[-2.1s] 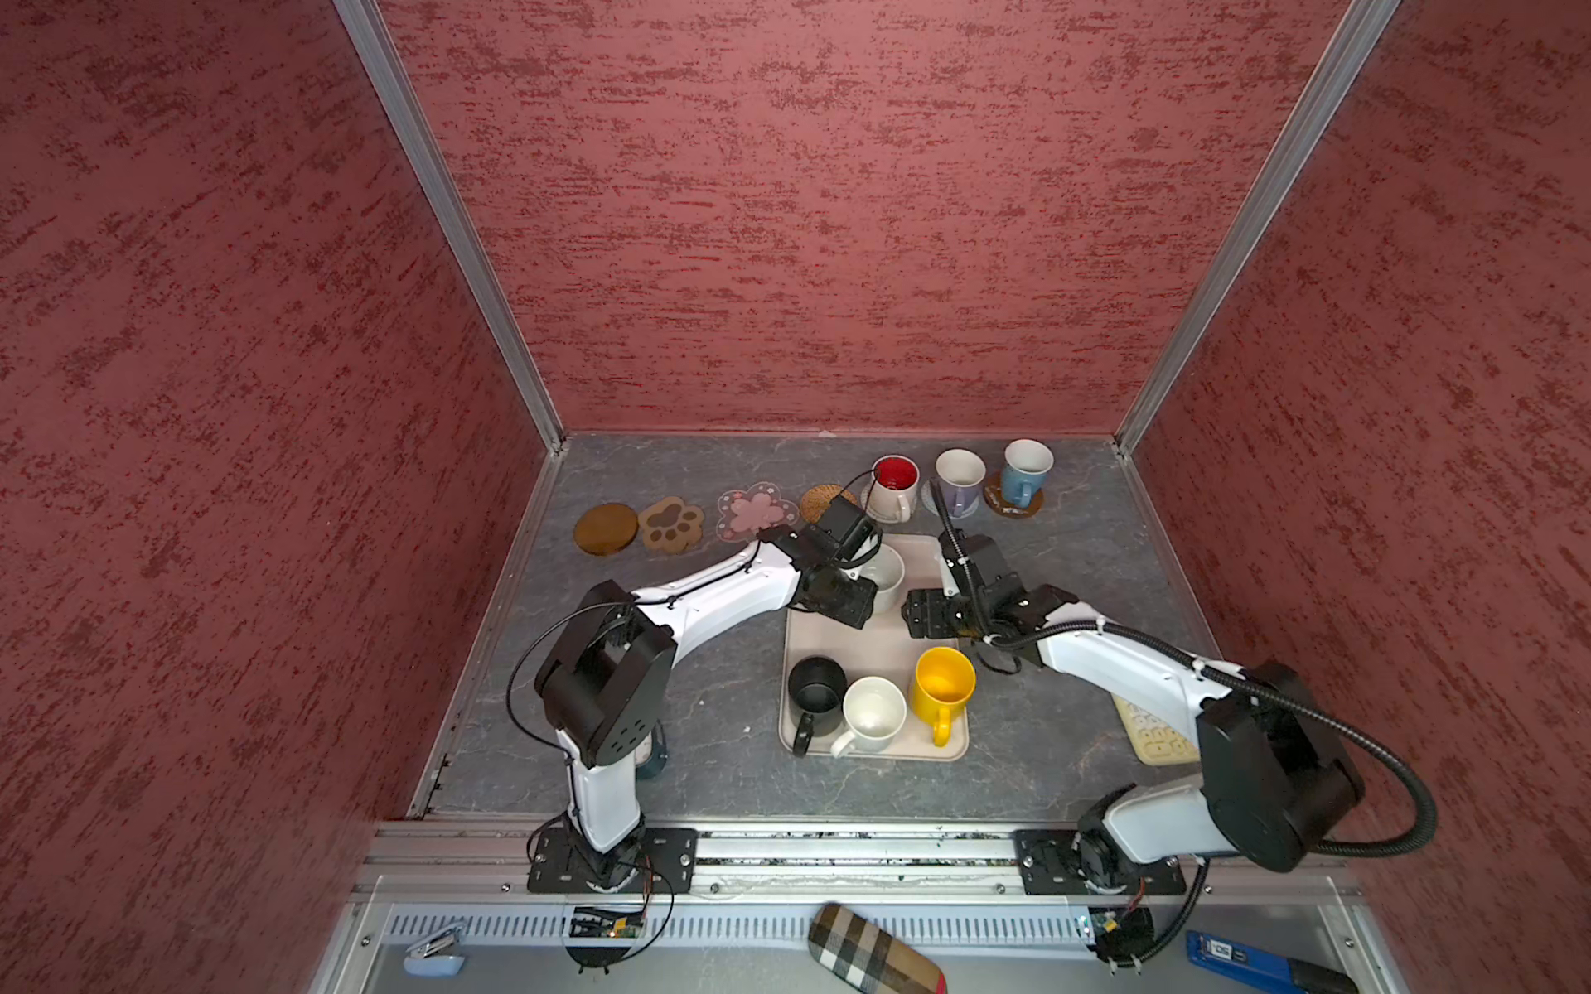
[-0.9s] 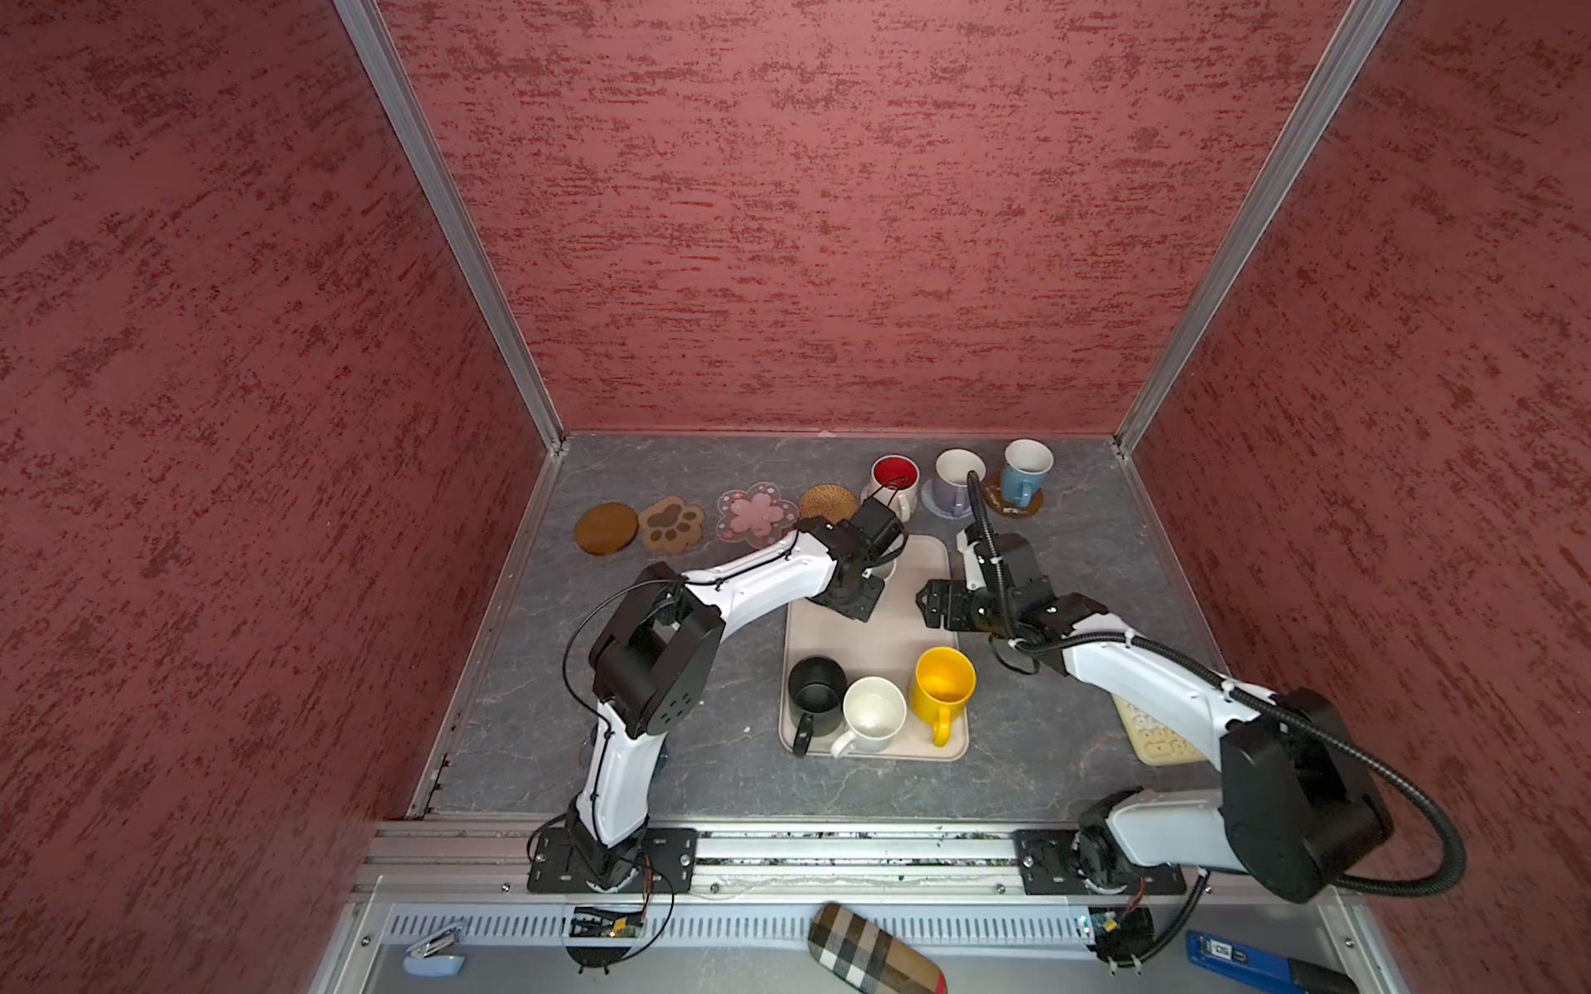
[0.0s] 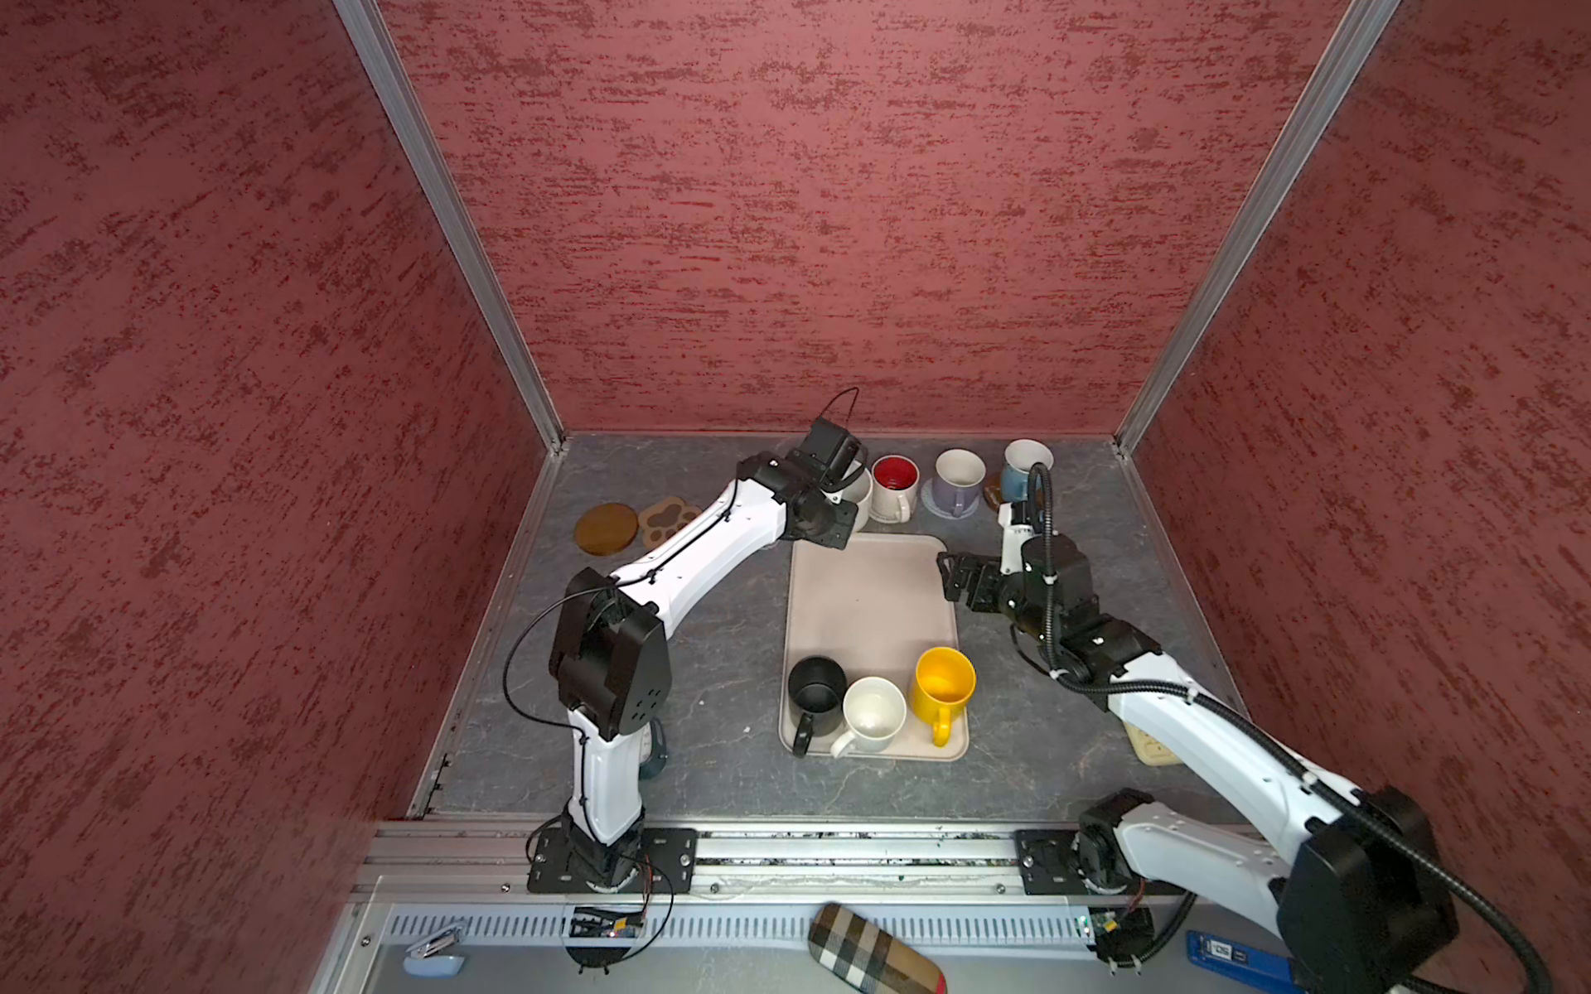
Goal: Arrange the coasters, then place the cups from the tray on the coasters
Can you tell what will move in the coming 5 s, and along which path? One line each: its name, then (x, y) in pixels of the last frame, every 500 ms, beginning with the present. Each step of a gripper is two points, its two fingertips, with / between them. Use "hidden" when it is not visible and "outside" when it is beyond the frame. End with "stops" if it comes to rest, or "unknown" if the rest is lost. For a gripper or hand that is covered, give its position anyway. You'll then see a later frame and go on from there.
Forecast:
robot's left gripper: (825, 525)/(835, 528) (812, 501)/(821, 503) (818, 500)/(827, 502) (822, 499)/(831, 500) (820, 497)/(829, 498) (819, 504)/(828, 506) (820, 506)/(829, 508) (818, 505)/(826, 507) (814, 504)/(834, 508) (800, 486)/(851, 496) (781, 487)/(837, 497)

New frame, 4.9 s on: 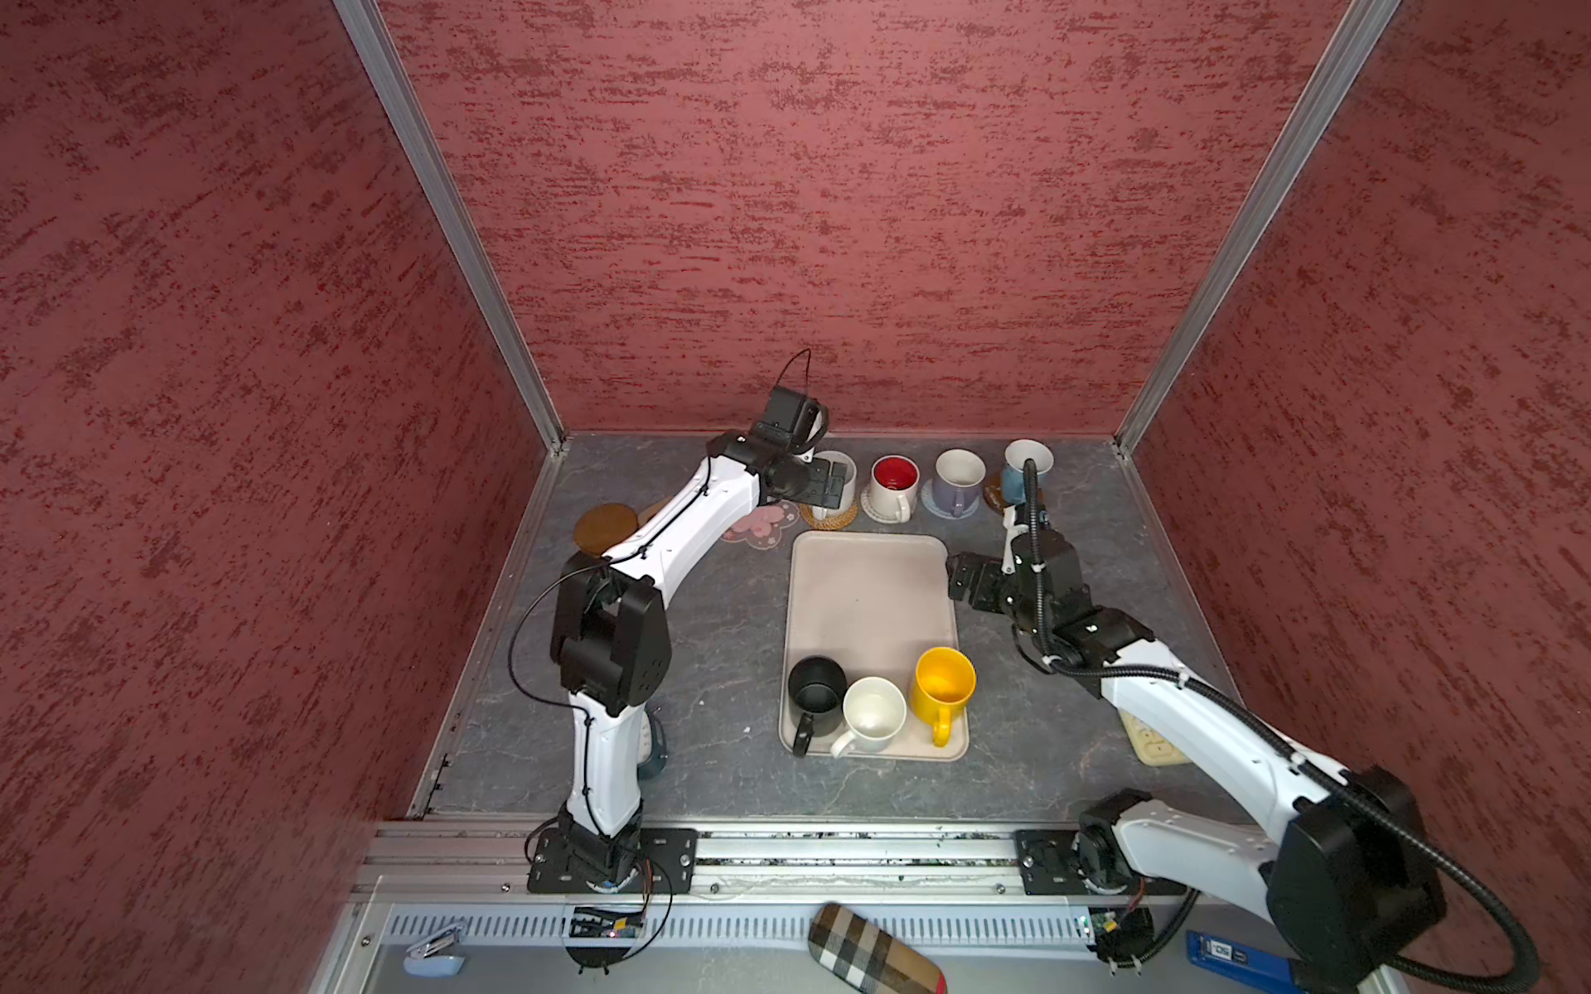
yellow mug: (942, 688) (942, 688) (942, 688) (936, 685) (925, 678) (920, 671) (917, 668) stops
robot's left gripper: (783, 478)/(838, 489) (779, 543)/(837, 555) (769, 576)/(828, 587) (766, 577)/(826, 588) (759, 575)/(819, 584) stops
robot's right gripper: (948, 561)/(1006, 572) (975, 627)/(1032, 647) (975, 682)/(1027, 707) (960, 708)/(1012, 729) (936, 716)/(987, 731) (911, 717)/(960, 727) (918, 710)/(972, 718) (933, 734)/(986, 735) (916, 756)/(970, 746) (901, 757)/(953, 742) (885, 754)/(937, 738)

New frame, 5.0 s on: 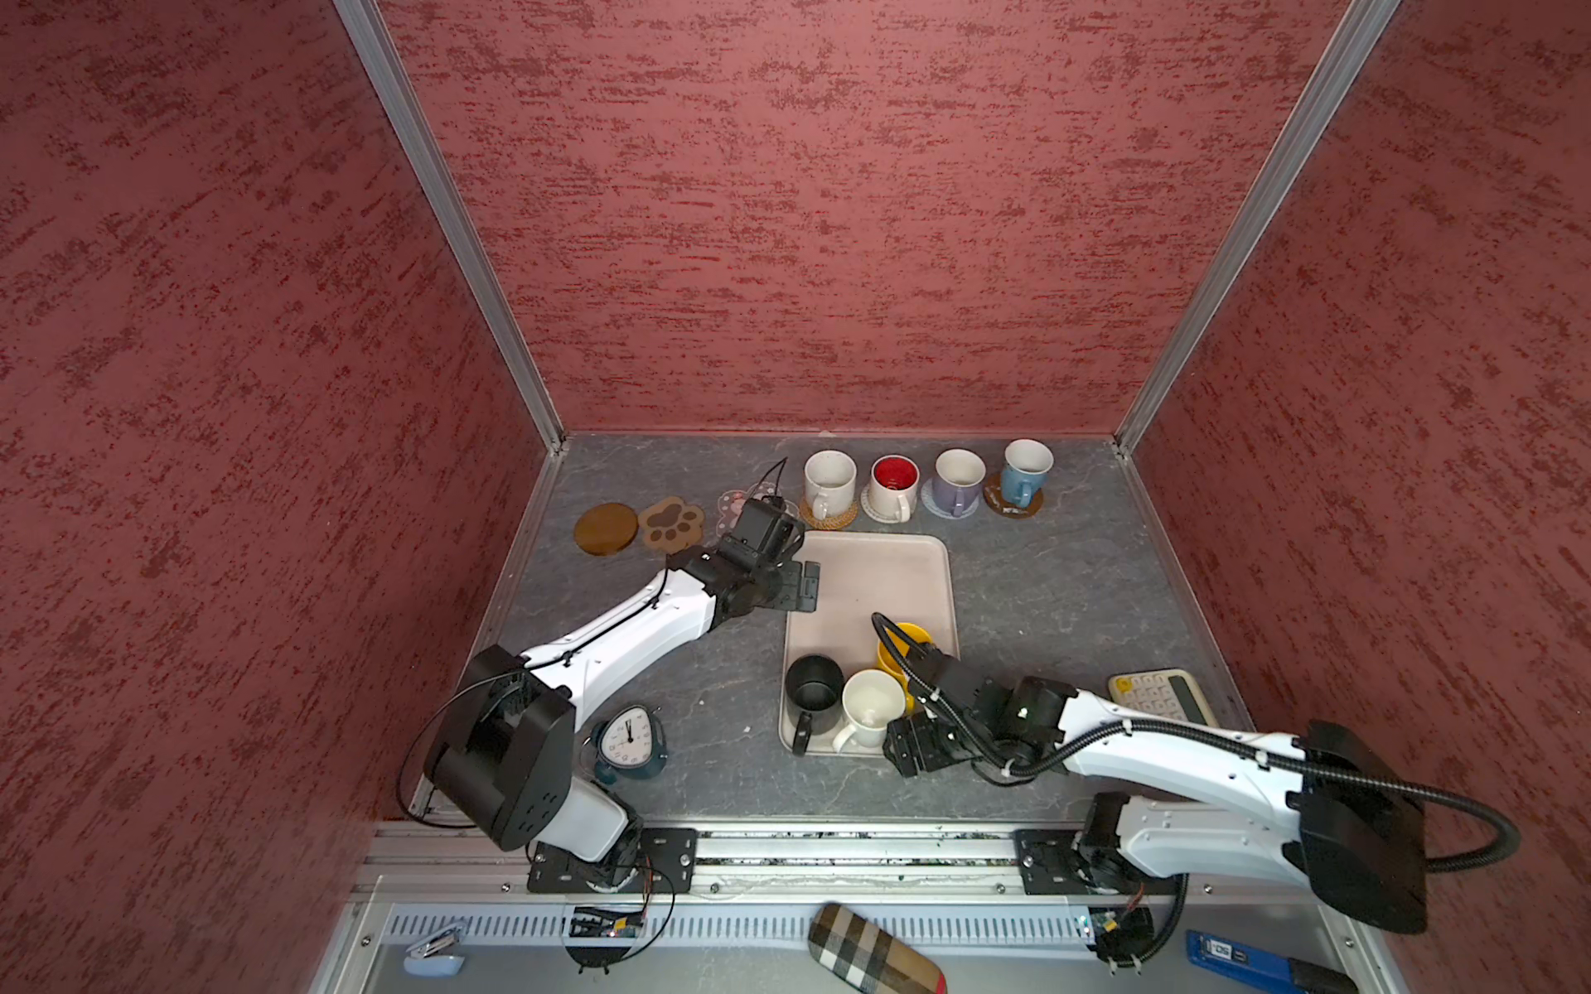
wide white cup: (870, 706) (870, 698) (870, 691) (870, 686) (868, 676) (870, 663) (870, 652) stops
yellow mug: (907, 663) (907, 661) (910, 656) (912, 654) (915, 649) (920, 644) stops
robot's left gripper: (754, 578)/(813, 585) (752, 575)/(811, 581) (744, 577)/(805, 584) (735, 592)/(796, 599) (727, 604)/(790, 612) (725, 606)/(789, 615) (727, 607)/(790, 616) (729, 627)/(785, 633) (757, 679)/(812, 687) (785, 692)/(838, 692) (807, 695)/(849, 693)
robot's right gripper: (885, 754)/(937, 738) (874, 749)/(926, 733) (866, 739)/(918, 723) (857, 732)/(909, 713) (854, 721)/(907, 703) (862, 705)/(916, 691) (866, 691)/(920, 679) (868, 688)/(922, 677) (880, 685)/(936, 675) (926, 647)/(983, 650) (943, 638)/(1000, 645)

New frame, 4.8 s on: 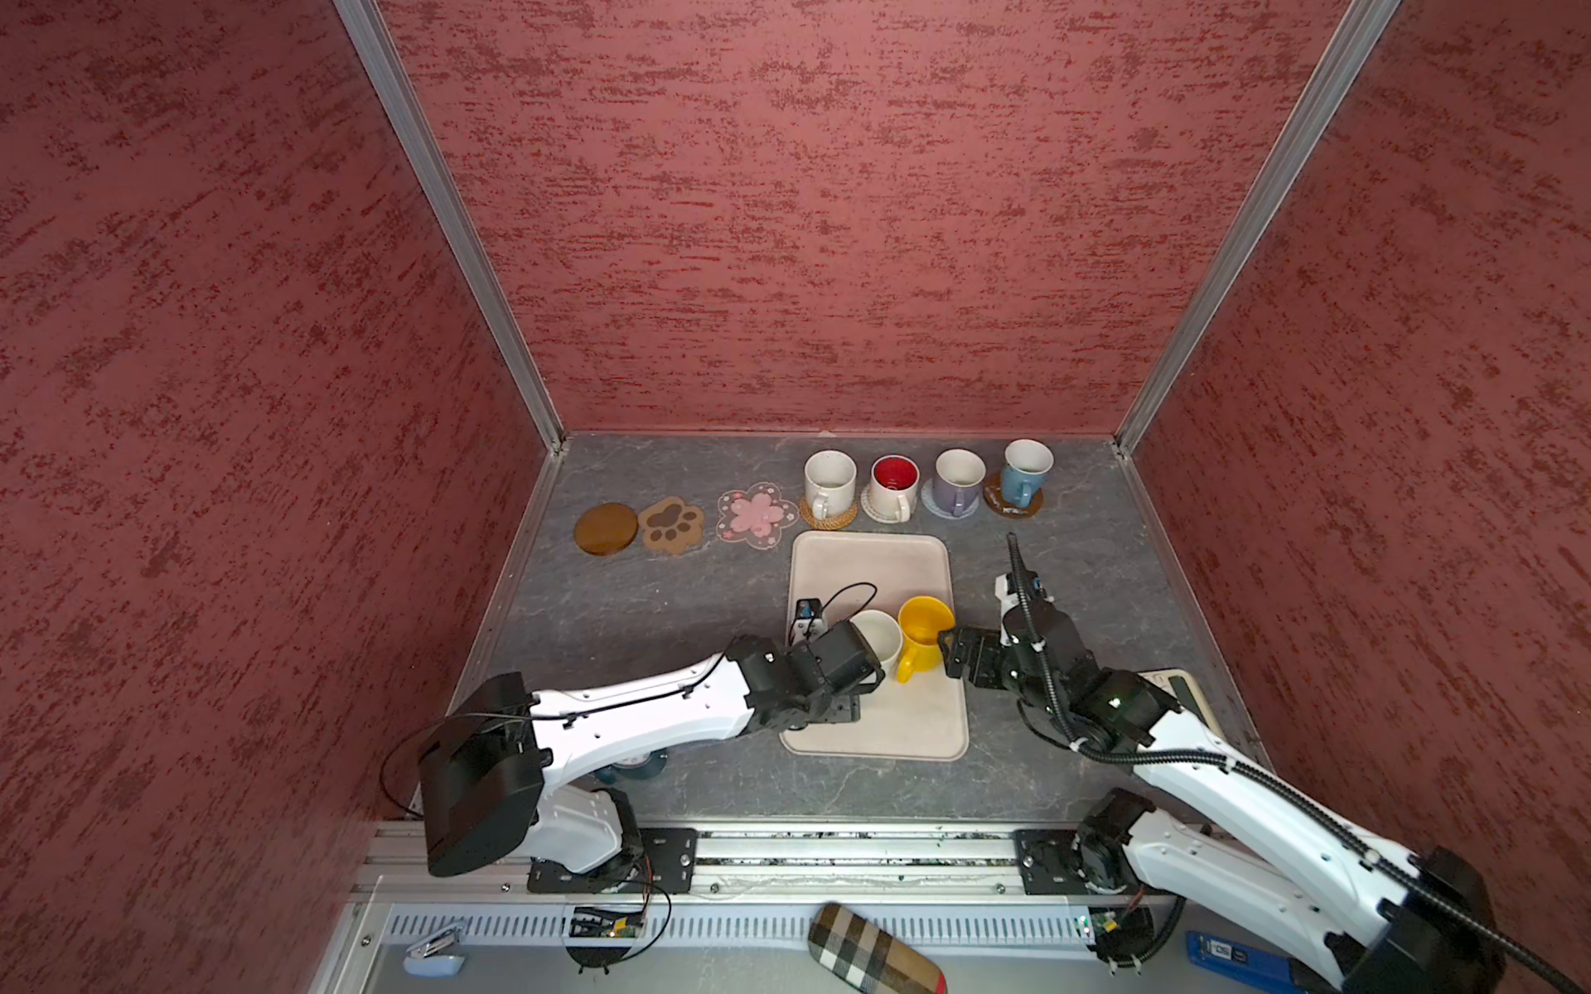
robot's left gripper: (803, 694)/(849, 693) (813, 694)/(844, 692) (809, 692)/(828, 691) (794, 690)/(813, 690) (792, 695)/(812, 696) (797, 692)/(807, 693) (795, 690)/(805, 691) (782, 650)/(792, 651) (761, 581)/(771, 580) (750, 541)/(759, 541) (752, 521)/(760, 521)
robot's right gripper: (940, 637)/(997, 644) (946, 640)/(1003, 647) (945, 644)/(1002, 651) (942, 644)/(999, 651) (938, 643)/(996, 649) (935, 644)/(992, 650) (937, 637)/(993, 642) (939, 633)/(994, 638) (930, 601)/(985, 604) (932, 559)/(986, 566) (924, 532)/(975, 540)

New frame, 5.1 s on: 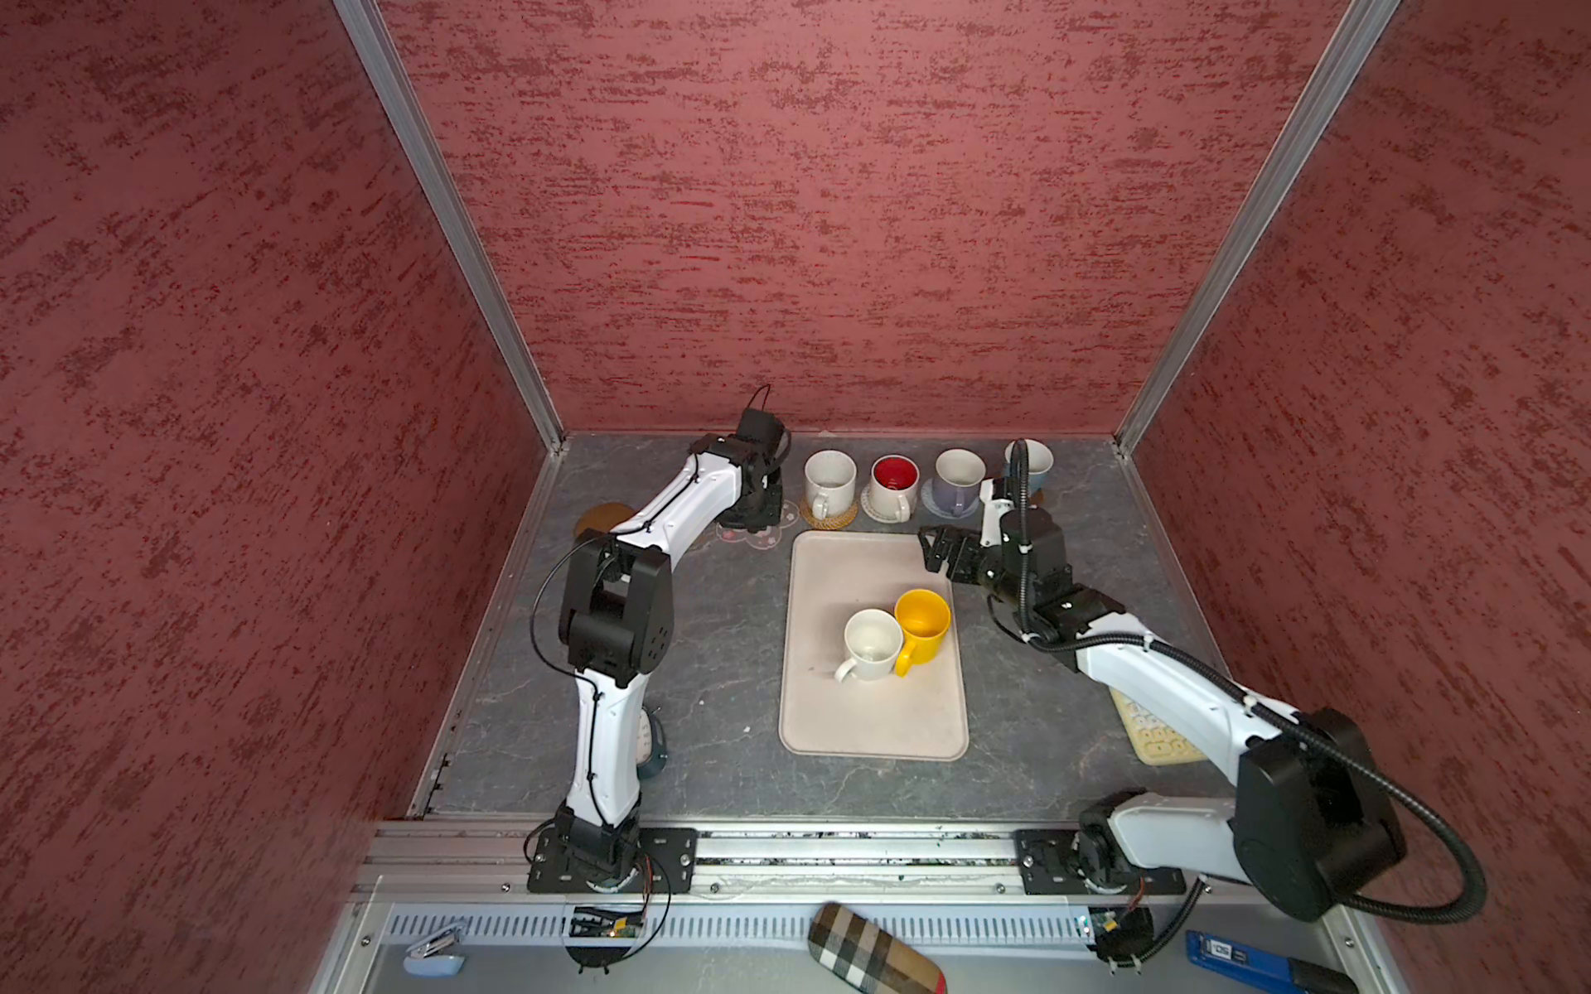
robot's left gripper: (749, 520)/(757, 521) (741, 517)/(750, 517) (744, 519)/(752, 519) (745, 519)/(753, 520) (745, 522)/(753, 523) (738, 520)/(761, 521) (722, 504)/(773, 508) (736, 497)/(795, 509) (780, 577)/(828, 602) (814, 646)/(849, 671) (826, 667)/(859, 692)
robot's right gripper: (922, 531)/(973, 539) (916, 530)/(966, 538) (911, 536)/(961, 543) (910, 537)/(959, 544) (910, 537)/(959, 544) (910, 536)/(960, 543) (916, 528)/(965, 534) (937, 542)/(987, 547) (946, 581)/(996, 589) (960, 588)/(1010, 601) (962, 594)/(1011, 608)

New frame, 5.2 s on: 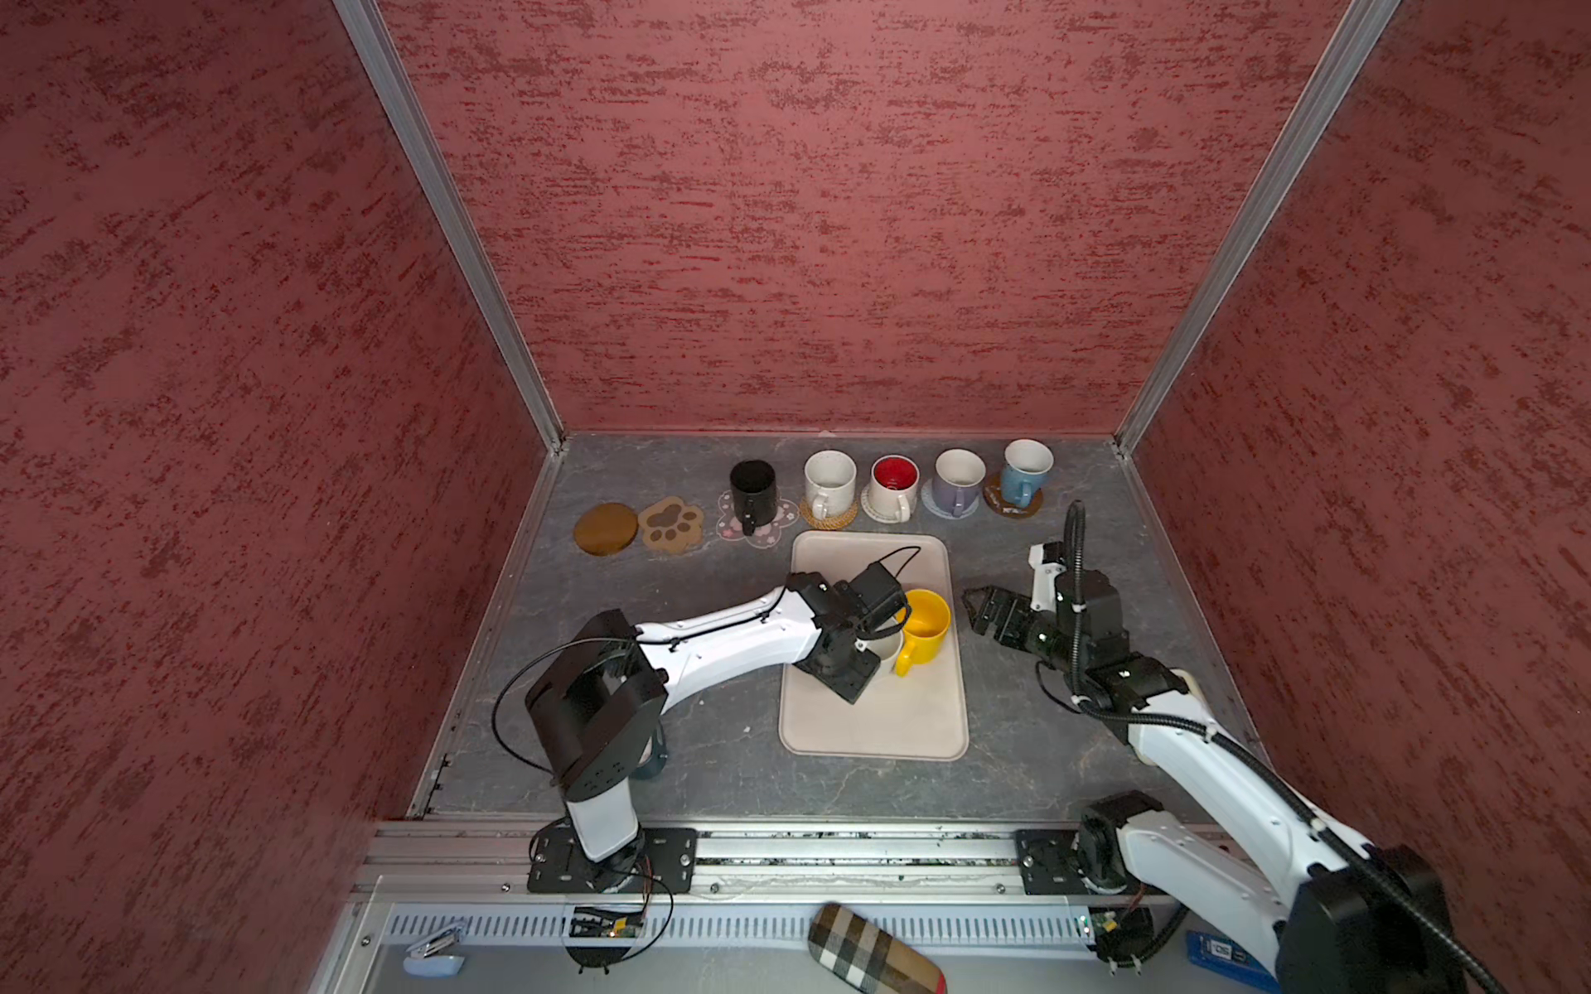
wide white cup: (873, 641) (875, 635) (875, 630) hidden hidden (733, 524) hidden hidden hidden hidden hidden
robot's left gripper: (829, 667)/(857, 688) (839, 664)/(857, 678) (847, 661)/(853, 666) (835, 646)/(841, 651) (777, 591)/(785, 593) (704, 563)/(712, 563) (678, 540)/(686, 538) (669, 525)/(676, 523) stops
robot's right gripper: (963, 595)/(1011, 610) (959, 597)/(1008, 612) (960, 596)/(1008, 610) (963, 590)/(1011, 603) (967, 562)/(1014, 573) (954, 529)/(997, 542) (918, 498)/(959, 509) (895, 472)/(934, 485) (884, 470)/(923, 482) stops

